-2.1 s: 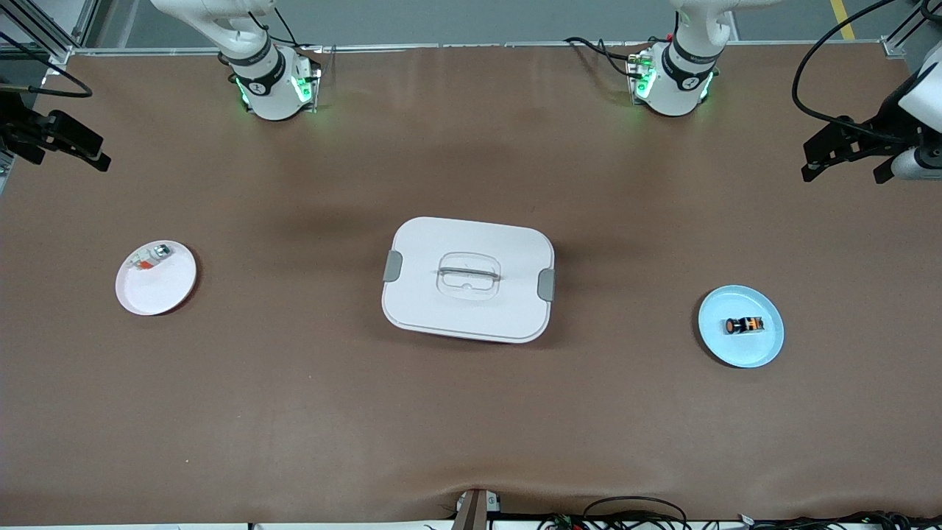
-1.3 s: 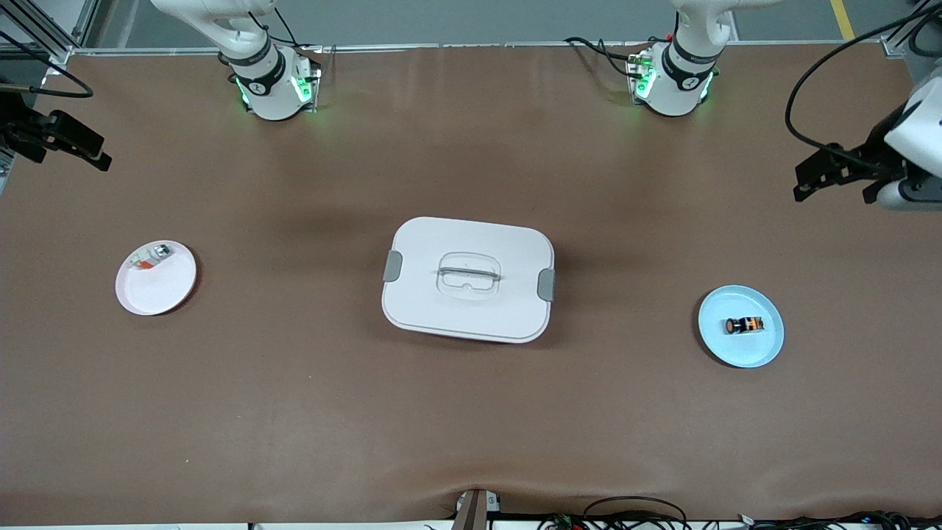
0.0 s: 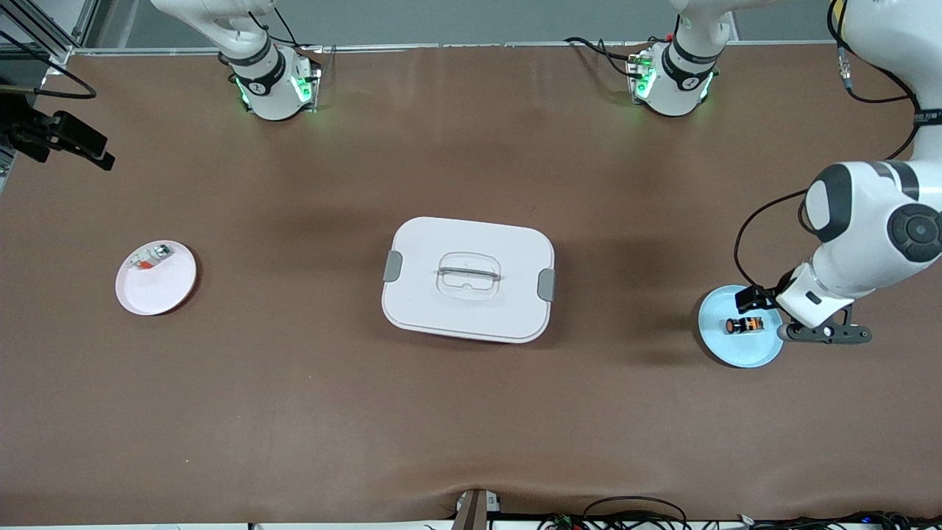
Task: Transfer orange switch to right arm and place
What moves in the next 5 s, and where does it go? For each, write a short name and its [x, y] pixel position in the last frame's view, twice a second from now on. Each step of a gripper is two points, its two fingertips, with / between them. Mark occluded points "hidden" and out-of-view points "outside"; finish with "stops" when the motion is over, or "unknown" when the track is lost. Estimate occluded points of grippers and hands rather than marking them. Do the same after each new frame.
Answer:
orange and black switch: [745, 325] [745, 325] [745, 325] [745, 325] [745, 325] [745, 325] [745, 328] [743, 323] [709, 306] [614, 278] [517, 241]
robot's left gripper: [743, 311]/[790, 313] [744, 321]/[787, 322] [743, 323]/[785, 323] [739, 325]/[780, 325] [732, 327]/[772, 327] [728, 328]/[765, 327] [732, 334]/[761, 332] [735, 328]/[768, 327] [708, 309]/[739, 304] [606, 278]/[634, 261] [508, 241]/[534, 217]
robot's right gripper: [50, 157]/[109, 164] [57, 158]/[118, 163] [60, 160]/[121, 165] [51, 168]/[112, 173] [44, 172]/[105, 178] [44, 171]/[105, 177] [54, 163]/[111, 170] [58, 161]/[114, 168] [64, 163]/[120, 170] [74, 166]/[129, 173] [134, 167]/[176, 164]

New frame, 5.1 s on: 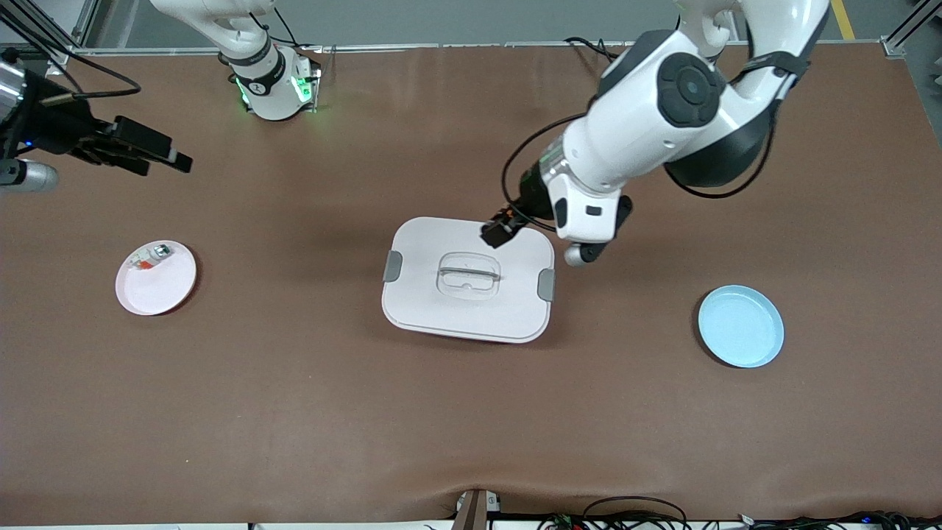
orange and black switch: [493, 233] [434, 205] [411, 192] [390, 179] [381, 171] [378, 169] [377, 168] [371, 171] [327, 195] [271, 218] [220, 232]
robot's left gripper: [487, 238]/[512, 213] [424, 220]/[442, 190] [396, 208]/[410, 175] [380, 195]/[395, 162] [372, 187]/[387, 155] [371, 187]/[386, 155] [369, 186]/[383, 153] [366, 193]/[384, 152] [399, 211]/[420, 169] [478, 216]/[514, 185] [580, 240]/[627, 217]
robot's right gripper: [149, 169]/[188, 166] [267, 183]/[296, 178] [346, 177]/[374, 168] [360, 175]/[389, 166] [372, 174]/[403, 166] [376, 172]/[406, 163] [389, 170]/[403, 164] [388, 168]/[403, 161] [361, 188]/[377, 178] [266, 221]/[283, 206] [207, 244]/[218, 225]

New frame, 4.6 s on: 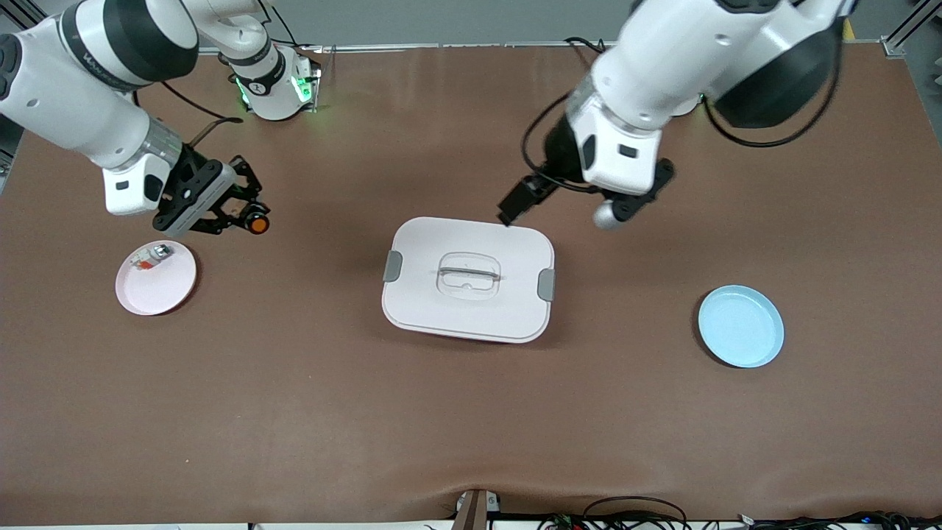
orange and black switch: [255, 222] [210, 235] [187, 241] [168, 254] [156, 268] [160, 276] [160, 279] stops
robot's left gripper: [503, 220]/[542, 190] [596, 243]/[646, 222] [680, 250]/[740, 239] [739, 250]/[804, 244] [777, 241]/[846, 239] [808, 231]/[879, 232] [821, 227]/[893, 229] [819, 220]/[891, 221] [811, 208]/[883, 210] [813, 202]/[884, 202] [810, 175]/[879, 175]
robot's right gripper: [252, 226]/[267, 210] [200, 245]/[210, 227] [178, 253]/[186, 234] [156, 265]/[164, 248] [145, 279]/[153, 263] [151, 288]/[158, 273] [148, 289]/[155, 274] [154, 292]/[161, 277] [154, 293]/[161, 279] [148, 300]/[163, 268] [139, 286]/[160, 251]

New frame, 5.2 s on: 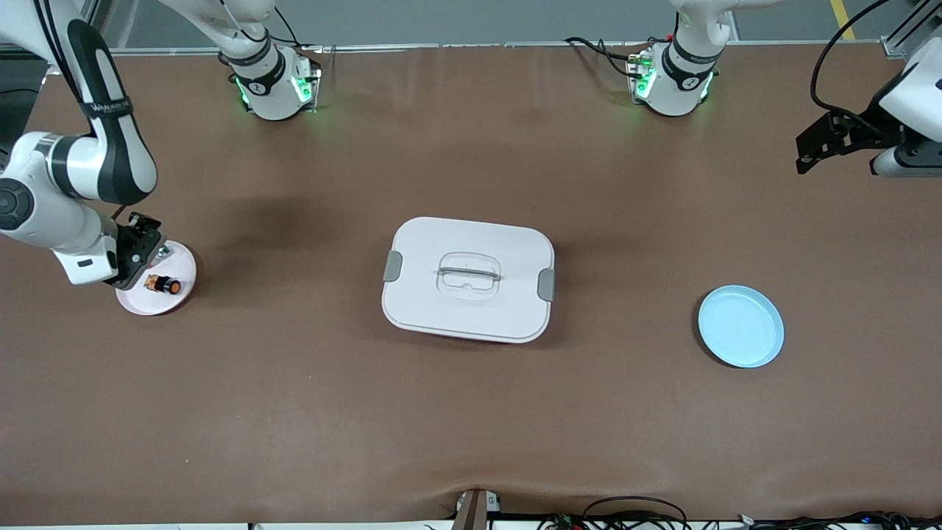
robot's right gripper: [133, 273]/[158, 239] [121, 240]/[160, 215] [123, 207]/[172, 195] [112, 196]/[164, 191] [105, 195]/[159, 194] [104, 194]/[158, 195] [77, 174]/[132, 175] [35, 158]/[91, 162] [21, 152]/[80, 155] stops

